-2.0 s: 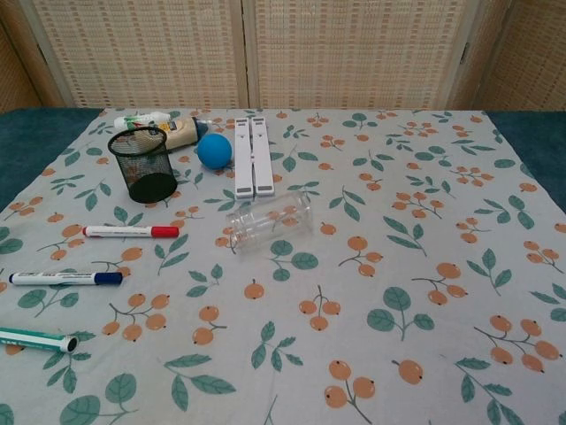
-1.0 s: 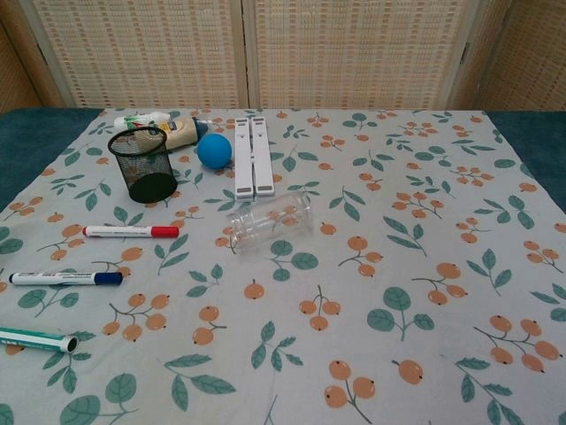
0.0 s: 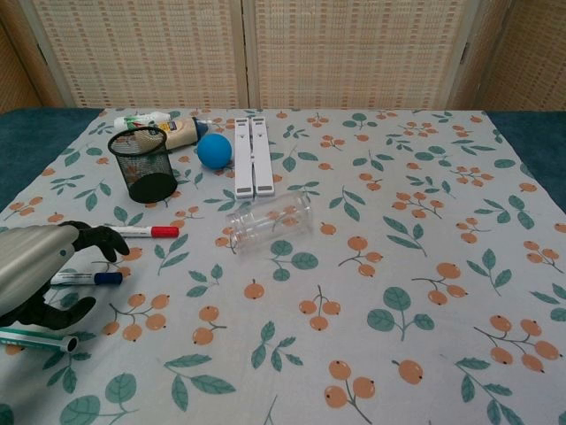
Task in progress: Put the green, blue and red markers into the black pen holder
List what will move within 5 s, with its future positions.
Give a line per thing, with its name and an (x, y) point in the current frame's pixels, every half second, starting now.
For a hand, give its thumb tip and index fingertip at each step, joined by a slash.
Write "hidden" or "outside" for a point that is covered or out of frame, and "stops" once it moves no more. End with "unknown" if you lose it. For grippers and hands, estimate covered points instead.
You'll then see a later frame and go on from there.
green marker: (19, 337) (19, 337) (19, 337) (19, 337) (19, 338) (17, 339) (13, 334) (5, 254) (41, 127) (92, 66) (118, 75)
five-fingered robot hand: (93, 300)/(114, 259) (27, 348)/(55, 301) (56, 357)/(75, 321) (50, 356)/(69, 324) (47, 353)/(58, 333) (47, 348)/(53, 334) (39, 344)/(44, 330) (7, 263)/(8, 247) (38, 121)/(39, 102) (88, 43)/(89, 21) (112, 49)/(111, 29)

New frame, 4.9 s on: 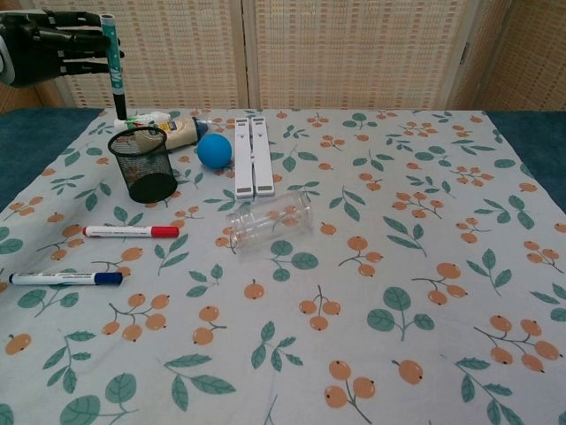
green marker: (114, 68) (134, 102) (149, 153) stops
blue marker: (66, 279) (66, 279) (66, 279) (66, 279) (66, 279) (66, 279) (66, 279) (66, 279) (65, 280) (55, 272) (51, 229)
five-fingered robot hand: (108, 42)/(107, 21) (127, 77)/(126, 58) (141, 114)/(157, 81) (105, 185)/(121, 149) (96, 252)/(110, 215) (112, 289)/(123, 256) (100, 290)/(108, 263) (86, 288)/(90, 270) (82, 286)/(83, 273) (74, 280)/(76, 267) (67, 236)/(69, 220)

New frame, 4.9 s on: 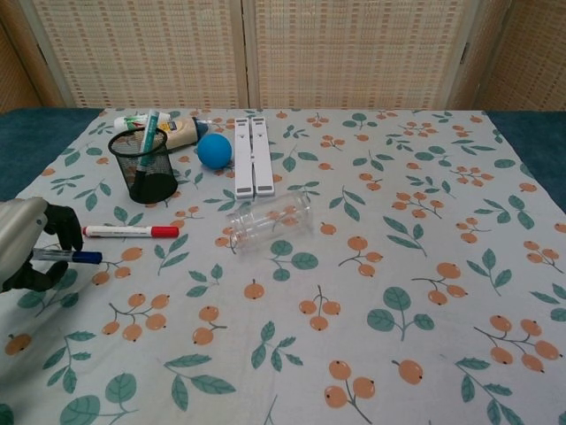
blue marker: (46, 254) (73, 128) (112, 62) (133, 79) (140, 123) (146, 158) stops
five-fingered robot hand: (65, 264)/(67, 250) (77, 125)/(77, 102) (108, 51)/(106, 26) (128, 67)/(127, 45) (134, 92)/(137, 72) (137, 103)/(146, 79) (91, 156)/(103, 130) (70, 205)/(77, 178) (99, 231)/(104, 197) (121, 232)/(125, 202) (130, 241)/(134, 215)

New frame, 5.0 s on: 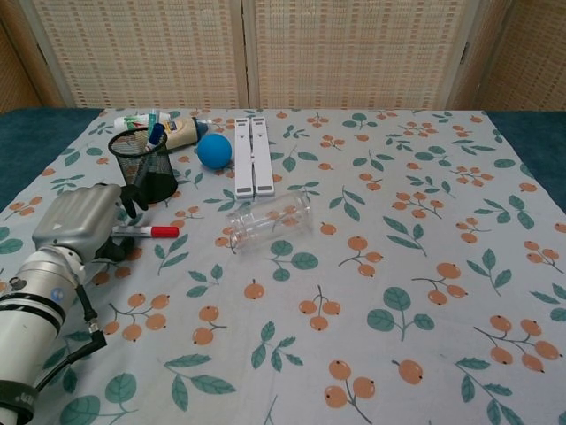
red marker: (131, 232) (130, 231) (117, 216) (88, 126) (89, 55) (116, 44) (135, 84) (132, 96) (135, 123) (141, 156) (141, 156)
five-fingered robot hand: (130, 241)/(134, 215) (132, 239)/(128, 224) (120, 225)/(116, 209) (91, 134)/(86, 117) (91, 57)/(85, 39) (117, 40)/(111, 24) (137, 85)/(131, 71) (133, 97)/(129, 82) (133, 107)/(134, 88) (125, 112)/(137, 89) outside

